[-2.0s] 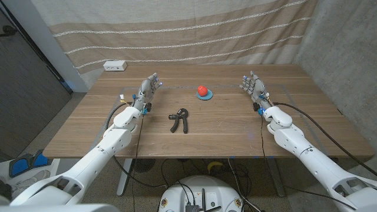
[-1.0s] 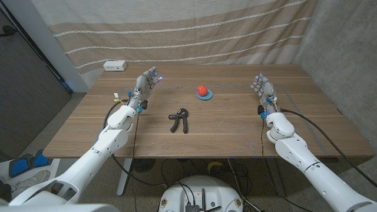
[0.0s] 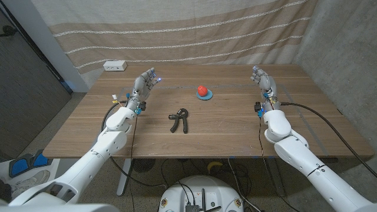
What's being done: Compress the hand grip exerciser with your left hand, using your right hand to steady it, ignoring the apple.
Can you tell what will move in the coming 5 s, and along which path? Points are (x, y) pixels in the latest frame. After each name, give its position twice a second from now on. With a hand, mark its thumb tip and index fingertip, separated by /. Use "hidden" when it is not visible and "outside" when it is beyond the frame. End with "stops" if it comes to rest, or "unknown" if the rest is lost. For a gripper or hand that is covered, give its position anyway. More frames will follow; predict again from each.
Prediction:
right robot hand: (255, 67)/(254, 69) (251, 65)/(249, 64) (248, 65)/(245, 63) (242, 65)/(240, 62) (237, 65)/(234, 62) (231, 65)/(229, 62) (227, 66)/(224, 62) (221, 66)/(219, 63) (216, 67)/(214, 64) (209, 68)/(209, 64) (204, 69)/(204, 65)

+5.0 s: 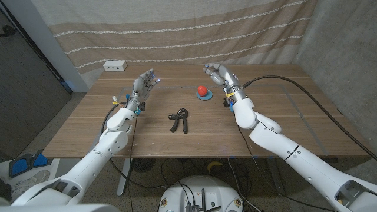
left robot hand: (147, 74)/(153, 69) (147, 74)/(152, 69) (146, 75)/(152, 69) (146, 75)/(151, 70) (145, 76)/(150, 70) (144, 76)/(150, 70) (143, 76)/(149, 70) (142, 77)/(148, 71) stops
right robot hand: (204, 69)/(204, 65) (200, 72)/(201, 67) (197, 75)/(199, 70) (195, 79)/(196, 73) (194, 82)/(194, 76) (192, 85)/(192, 78) (189, 88)/(190, 81) (187, 91)/(188, 84) (185, 93)/(187, 86) (184, 95)/(186, 88) (184, 98)/(186, 91)

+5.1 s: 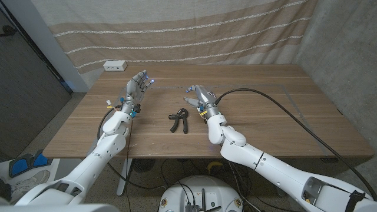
right robot hand: (184, 98)/(186, 91) (183, 100)/(186, 94) (183, 103)/(186, 96) (183, 105)/(186, 98) (183, 106)/(187, 100) (182, 108)/(187, 102) (182, 110)/(187, 104) (183, 112)/(187, 106) (183, 112)/(187, 107) stops

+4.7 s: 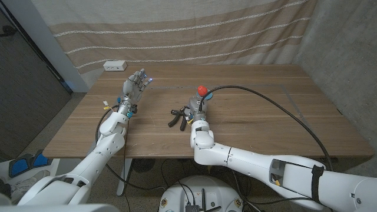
black hand grip exerciser: (180, 117) (181, 115) (182, 114) (184, 114) (186, 113) (188, 109) (189, 105) (190, 101) (191, 97) (190, 94) (189, 90)
left robot hand: (137, 78)/(144, 69) (137, 78)/(143, 69) (137, 77)/(144, 68) (138, 76)/(144, 67) (138, 75)/(145, 67) (140, 74)/(146, 66) (141, 73)/(148, 66) (144, 73)/(152, 66) (148, 73)/(158, 67) (153, 72)/(164, 68) (157, 73)/(170, 72)
right robot hand: (184, 111)/(187, 106) (186, 110)/(188, 105) (187, 108)/(190, 104) (188, 107)/(191, 103) (190, 105)/(192, 101) (192, 100)/(194, 96) (193, 96)/(195, 92) (195, 91)/(197, 88) (196, 87)/(199, 83) (196, 83)/(199, 79) (196, 79)/(199, 76)

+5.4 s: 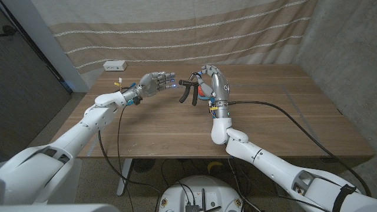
black hand grip exerciser: (189, 88) (188, 85) (188, 83) (187, 82) (185, 81) (184, 81) (184, 82) (184, 80) (185, 78) stops
left robot hand: (160, 74)/(174, 74) (163, 76)/(179, 78) (165, 78)/(182, 82) (167, 79)/(184, 84) (169, 80)/(186, 86) (171, 81)/(188, 87) (172, 82)/(189, 88) (173, 81)/(190, 86) (173, 79)/(190, 84) (174, 78)/(192, 83) (177, 78)/(194, 84)
right robot hand: (197, 76)/(199, 73) (197, 72)/(199, 69) (197, 70)/(199, 67) (195, 68)/(198, 65) (194, 68)/(197, 65) (192, 67)/(195, 65) (191, 67)/(194, 65) (191, 66)/(194, 63) (193, 64)/(196, 61) (193, 63)/(196, 60) (191, 62)/(194, 59)

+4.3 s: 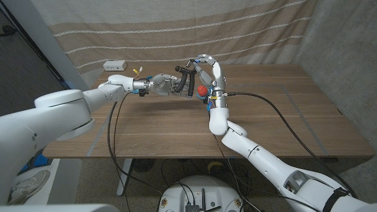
left robot hand: (173, 78)/(191, 82) (176, 78)/(193, 84) (179, 78)/(196, 85) (181, 78)/(197, 84) (180, 76)/(195, 80) (180, 74)/(194, 76) (179, 72)/(193, 73) (178, 72)/(193, 70) (177, 73)/(192, 68) (181, 77)/(191, 71) (183, 76)/(189, 69)
right robot hand: (194, 63)/(197, 60) (192, 62)/(194, 59) (190, 62)/(192, 59) (189, 61)/(191, 58) (190, 61)/(192, 58) (191, 61)/(193, 58) (192, 61)/(194, 58) (192, 61)/(194, 58) (193, 61)/(194, 58) (199, 59)/(198, 55) (206, 56)/(205, 52)

